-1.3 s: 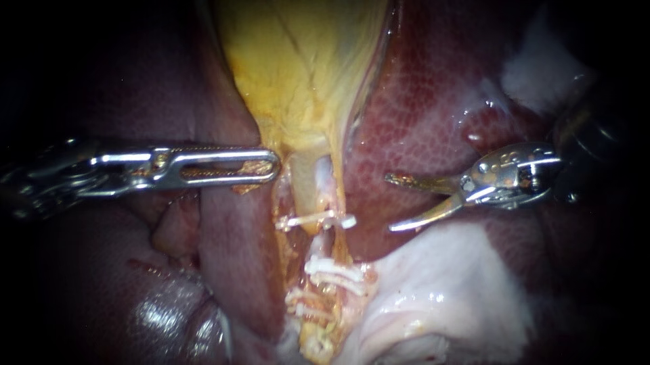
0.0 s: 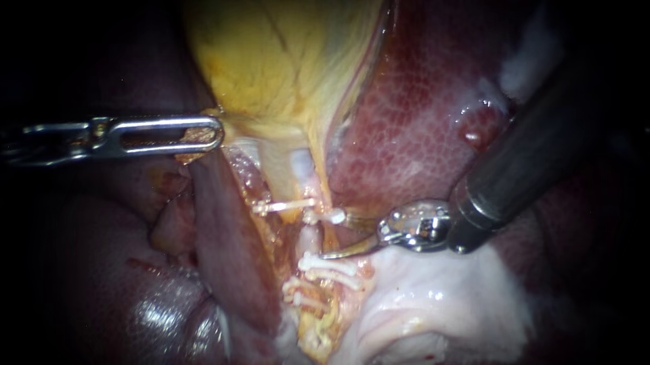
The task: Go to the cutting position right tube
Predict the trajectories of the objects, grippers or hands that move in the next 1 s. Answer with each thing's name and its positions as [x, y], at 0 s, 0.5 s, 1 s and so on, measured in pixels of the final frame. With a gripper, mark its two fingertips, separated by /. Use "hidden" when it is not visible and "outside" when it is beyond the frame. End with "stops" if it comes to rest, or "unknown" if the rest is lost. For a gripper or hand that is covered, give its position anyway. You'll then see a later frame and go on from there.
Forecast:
right gripper: [326, 216]/[320, 257] [307, 234]/[298, 276] [285, 237]/[275, 278]

